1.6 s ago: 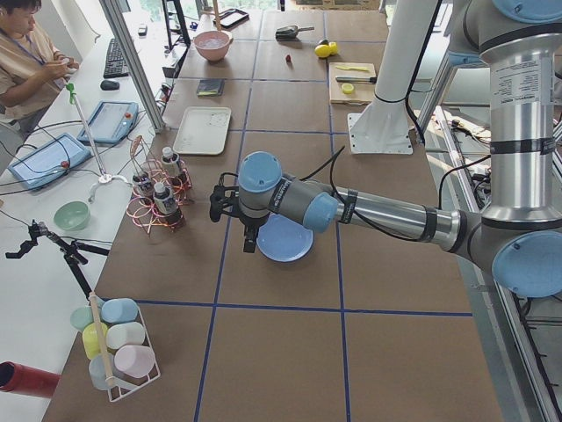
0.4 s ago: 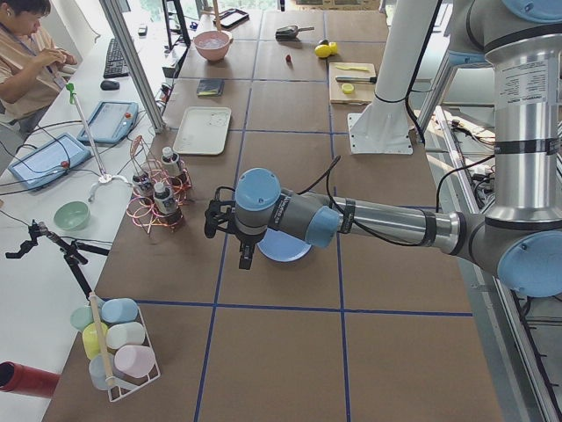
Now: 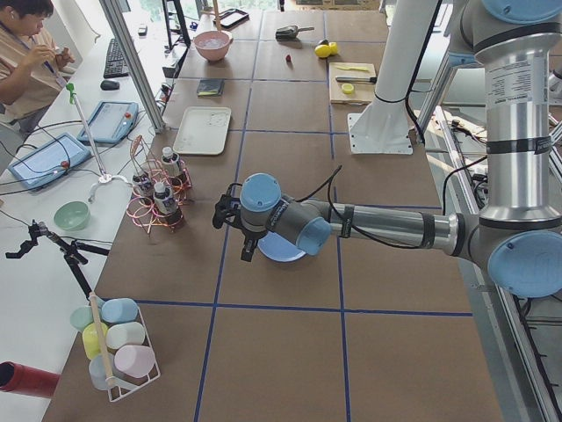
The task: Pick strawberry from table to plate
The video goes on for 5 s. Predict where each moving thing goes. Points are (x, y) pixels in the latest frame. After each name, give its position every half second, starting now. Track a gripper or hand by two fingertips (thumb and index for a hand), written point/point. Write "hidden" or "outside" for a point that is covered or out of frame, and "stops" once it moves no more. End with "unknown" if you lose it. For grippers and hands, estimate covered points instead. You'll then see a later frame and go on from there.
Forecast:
blue plate: (284, 238) (285, 235) (286, 232) (286, 227) (281, 190) (288, 146) (293, 119) (292, 122) (290, 127) stops
hand on the left: (49, 49)/(55, 55) (50, 49)/(56, 56) (51, 49)/(57, 56) (52, 49)/(58, 56) (50, 48)/(56, 55) (52, 47)/(58, 55) (54, 48)/(61, 55) (58, 51)/(65, 58) (61, 53)/(68, 60) (62, 58)/(70, 65) (64, 61)/(72, 67)
robot's left gripper: (250, 253)/(260, 227) (268, 259)/(277, 236) (272, 266)/(279, 246) (276, 257)/(277, 253) (273, 222)/(273, 220) (281, 158)/(281, 157) (293, 137)/(293, 136) (290, 141)/(290, 140) (290, 144)/(290, 143) (289, 144)/(289, 136) (289, 145)/(288, 126)
robot's right gripper: (283, 11)/(283, 5) (283, 12)/(283, 6) (283, 14)/(283, 8) (283, 15)/(283, 9) (283, 15)/(283, 9) (284, 15)/(283, 9) (283, 16)/(283, 10) (283, 16)/(283, 11) (284, 16)/(283, 11) (283, 22)/(283, 17) (283, 41)/(283, 34)

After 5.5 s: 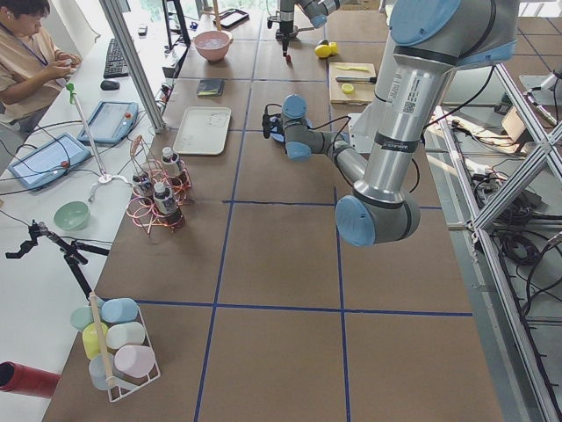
red strawberry: (288, 59) (288, 59) (288, 59) (287, 62) (286, 72) (284, 82) hidden hidden hidden hidden hidden
hand on the left: (67, 61)/(74, 69) (70, 62)/(77, 69) (73, 63)/(80, 69) (75, 63)/(82, 68) (75, 63)/(83, 66) stops
robot's right gripper: (285, 60)/(286, 53) (287, 63)/(288, 56) (289, 62)/(290, 56) (290, 60)/(290, 57) (286, 63)/(287, 62) (284, 85)/(285, 83) (284, 113)/(287, 112) (285, 126)/(287, 124) (288, 129)/(290, 126) stops

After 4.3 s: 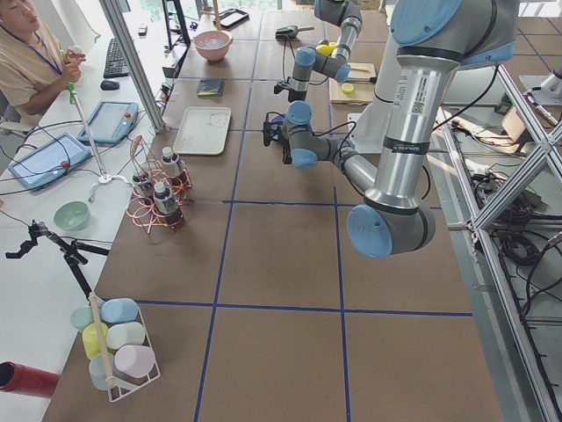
hand on the left: (76, 63)/(84, 62) (76, 64)/(85, 62) (76, 64)/(85, 63) (77, 65)/(87, 64) (88, 72)/(97, 71) (100, 80)/(108, 79) (107, 73)/(114, 73) (111, 59)/(119, 60) (115, 45)/(123, 47) (99, 61)/(106, 65) (83, 77)/(90, 84)
robot's left gripper: (285, 161)/(284, 141) (285, 160)/(284, 139) (284, 159)/(284, 139) (279, 173)/(279, 153) (260, 207)/(267, 186) (234, 255)/(248, 232) (229, 284)/(242, 257) (243, 286)/(251, 257) (250, 287)/(258, 258) (248, 283)/(257, 254) (254, 292)/(262, 262)
robot's right gripper: (289, 129)/(291, 126) (289, 130)/(292, 127) (288, 128)/(293, 122) (285, 96)/(292, 91) (287, 57)/(289, 51) (286, 26)/(285, 20) (290, 12)/(288, 6) stops

